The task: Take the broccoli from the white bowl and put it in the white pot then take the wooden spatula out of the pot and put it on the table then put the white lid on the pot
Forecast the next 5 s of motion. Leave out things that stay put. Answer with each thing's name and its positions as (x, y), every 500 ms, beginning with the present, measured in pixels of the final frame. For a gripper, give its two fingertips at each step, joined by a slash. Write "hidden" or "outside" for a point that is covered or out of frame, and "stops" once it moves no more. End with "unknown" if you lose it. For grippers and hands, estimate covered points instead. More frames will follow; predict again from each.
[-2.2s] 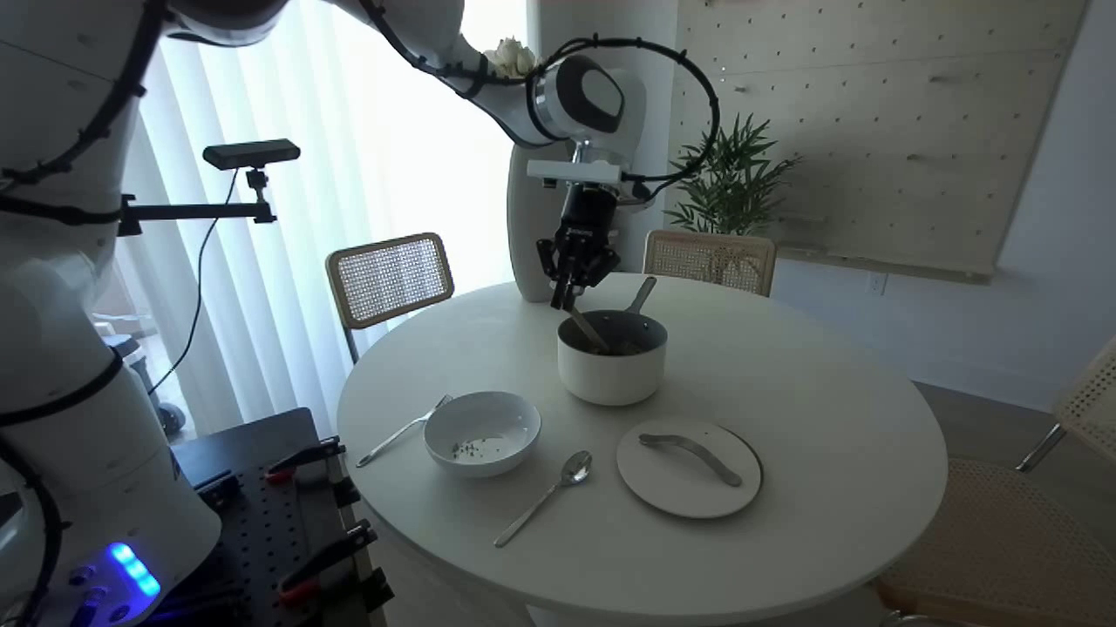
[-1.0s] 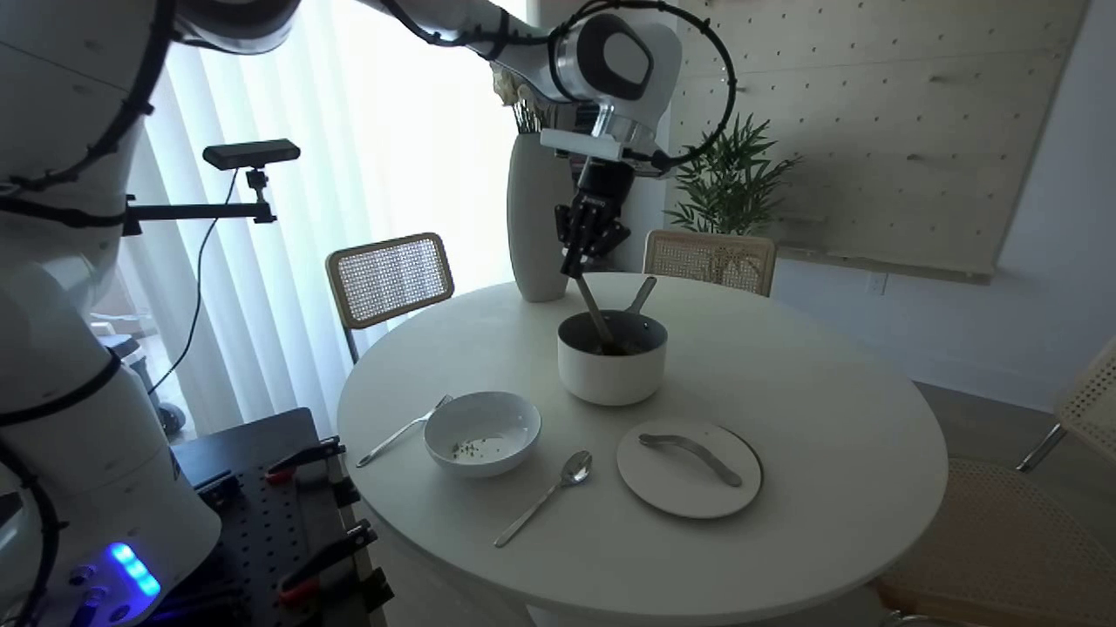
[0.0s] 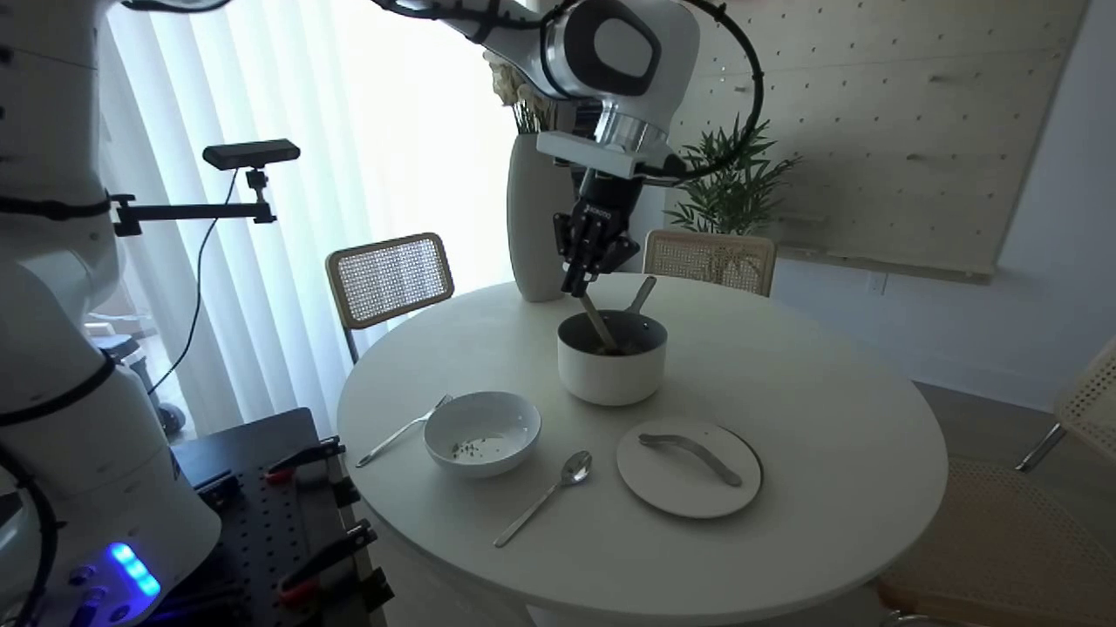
wooden spatula with red head: (600, 327) (585, 321) (569, 314) (571, 314) (589, 321) (601, 328) (589, 323) (573, 318) (566, 318) (581, 325) (588, 331)
gripper: (578, 297)/(570, 293) (548, 305)/(539, 300) (521, 281)/(513, 277) (537, 277)/(530, 274) (562, 290)/(555, 287) (579, 303)/(572, 299) (556, 302)/(549, 297) (525, 277)/(518, 271) (537, 281)/(531, 276) (559, 294)/(554, 290) (567, 305)/(561, 302)

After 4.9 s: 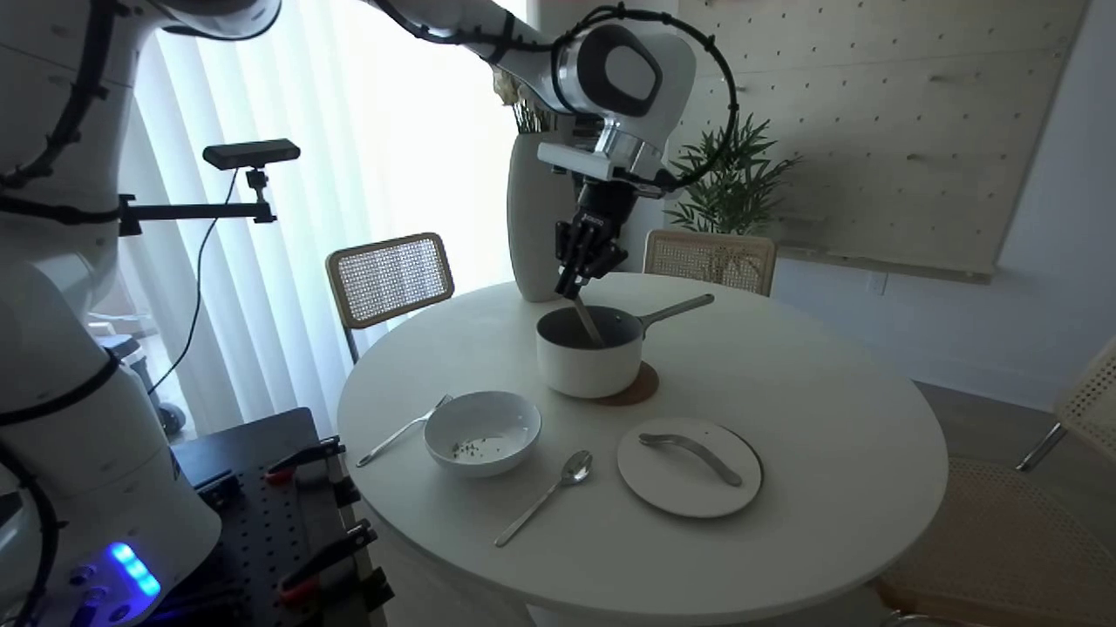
wooden spatula with red head: (589, 327) (584, 339) (587, 342) (593, 343) (593, 328) (591, 310) (589, 291) (591, 285) (590, 265) (576, 233) (529, 229)
gripper: (569, 299)/(563, 296) (556, 323)/(550, 319) (557, 341)/(551, 337) (561, 338)/(555, 334) (555, 309)/(550, 305) (550, 263)/(545, 259) (553, 247)/(547, 242) (554, 239)/(549, 235) (553, 220)/(547, 217) (537, 187)/(531, 184) (494, 184)/(488, 182)

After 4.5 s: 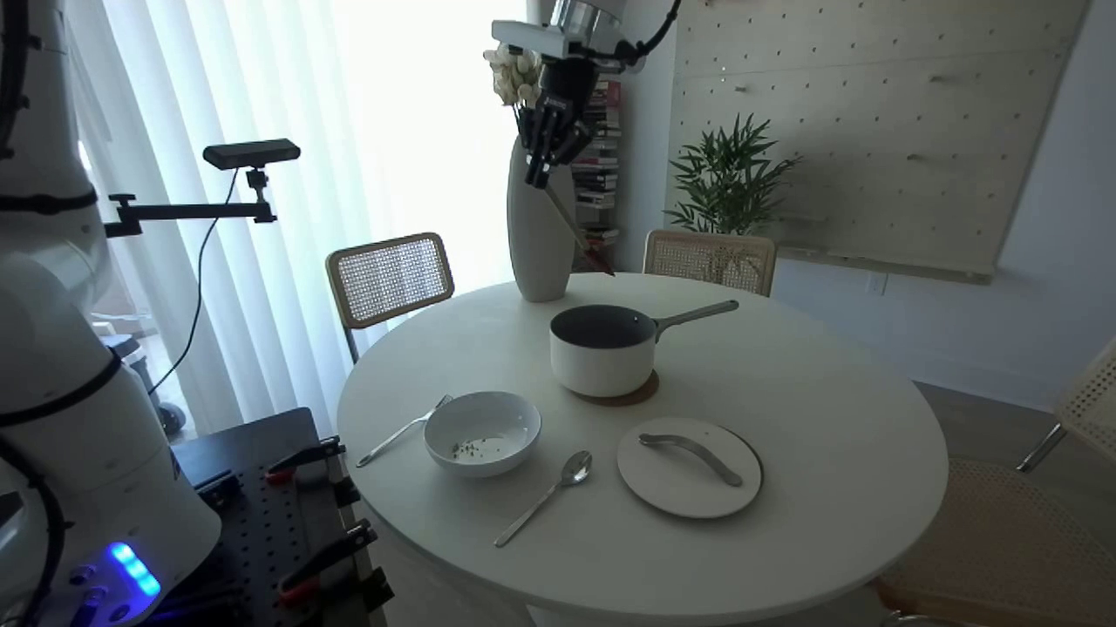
wooden spatula with red head: (579, 233) (532, 230) (487, 229) (453, 264) (428, 302) (421, 327) (426, 347) (431, 365) stops
gripper: (539, 188)/(533, 185) (498, 184)/(492, 181) (440, 198)/(434, 196) (400, 242)/(396, 240) (371, 285)/(367, 283) (356, 314)/(352, 311) (358, 371)/(354, 369) (361, 397)/(356, 394) (383, 376)/(367, 363) (406, 325)/(387, 309) (420, 301)/(416, 281)

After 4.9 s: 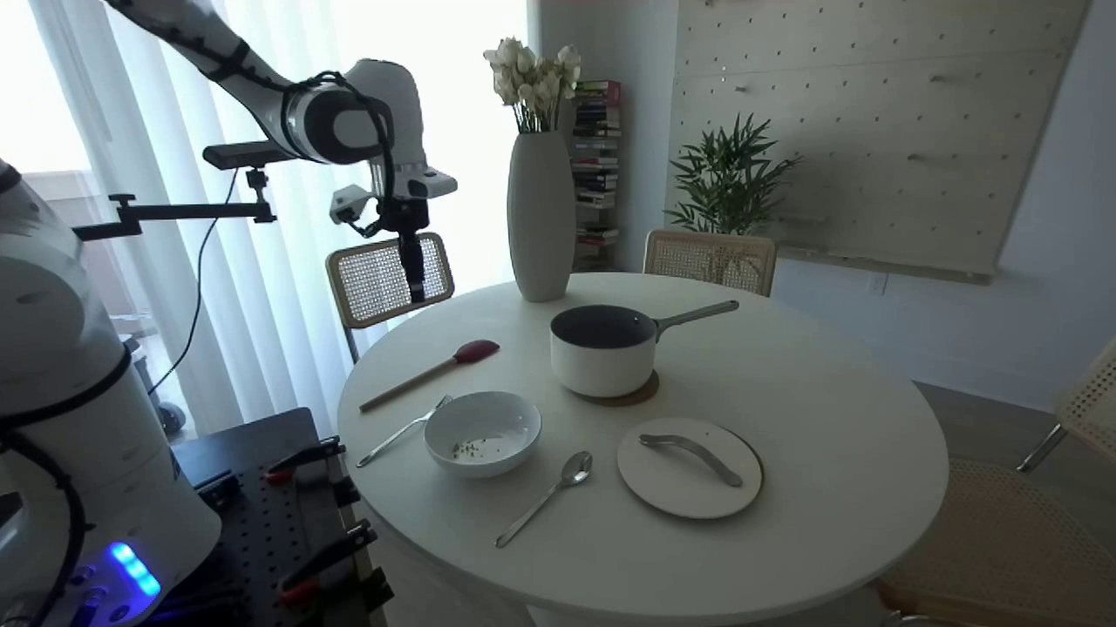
gripper: (420, 301)/(414, 281) (416, 306)/(428, 282) (432, 307)/(455, 278) (468, 322)/(495, 284) (519, 325)/(540, 281) (574, 335)/(588, 290) (611, 368)/(626, 320) (645, 397)/(658, 349) (672, 409)/(680, 364) (671, 416)/(679, 376) (662, 425)/(676, 387)

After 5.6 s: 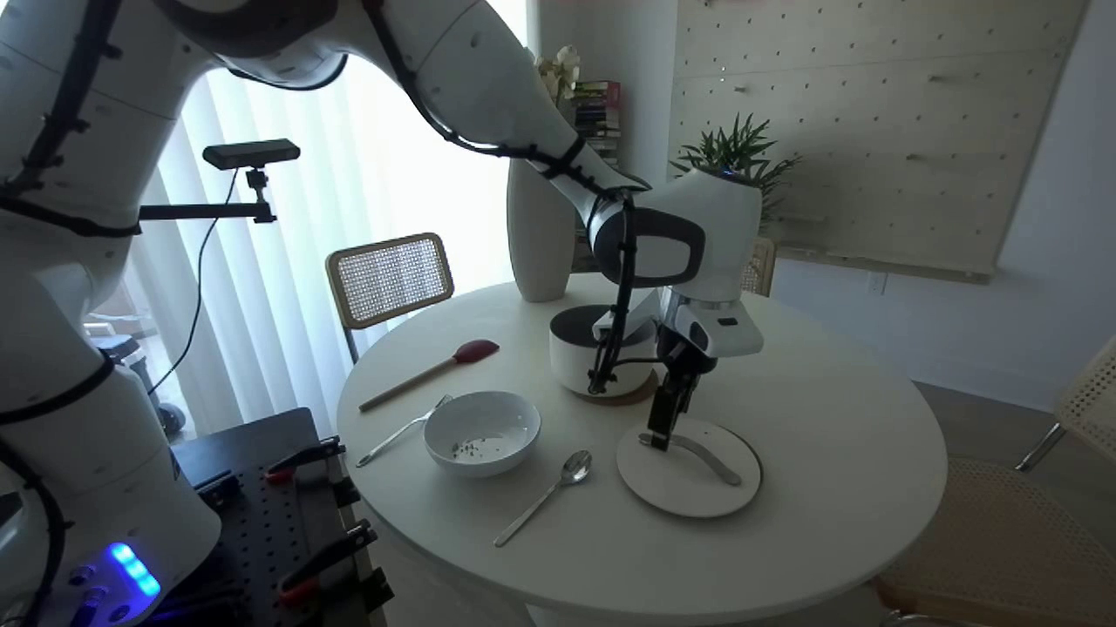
gripper: (662, 448)/(680, 412) (650, 456)/(669, 422) (654, 466)/(674, 434) (662, 471)/(682, 438) (678, 461)/(688, 441) (687, 456)/(688, 454) (681, 473)/(692, 451) (680, 470)/(697, 435) (683, 453)/(699, 419) (682, 457)/(698, 423) (678, 463)/(692, 431)

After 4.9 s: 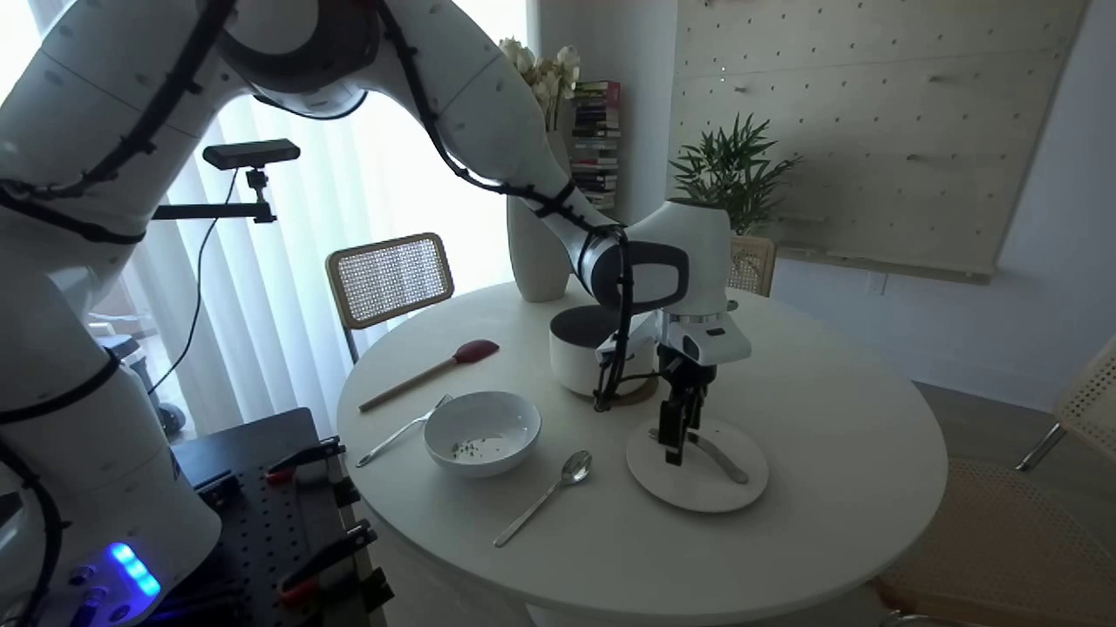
white lid with metal handle: (697, 463) (696, 465) (697, 466) (702, 463) (709, 436) (706, 395) (696, 343) (676, 304) (649, 289) (622, 292) (614, 306)
gripper: (677, 462)/(693, 428) (687, 458)/(695, 439) (691, 454)/(695, 444) (697, 450)/(700, 441) (708, 425)/(709, 415) (707, 380)/(707, 371) (699, 329)/(696, 322) (674, 291)/(670, 285) (646, 278)/(642, 272) (624, 281)/(620, 276) (619, 297)/(613, 292)

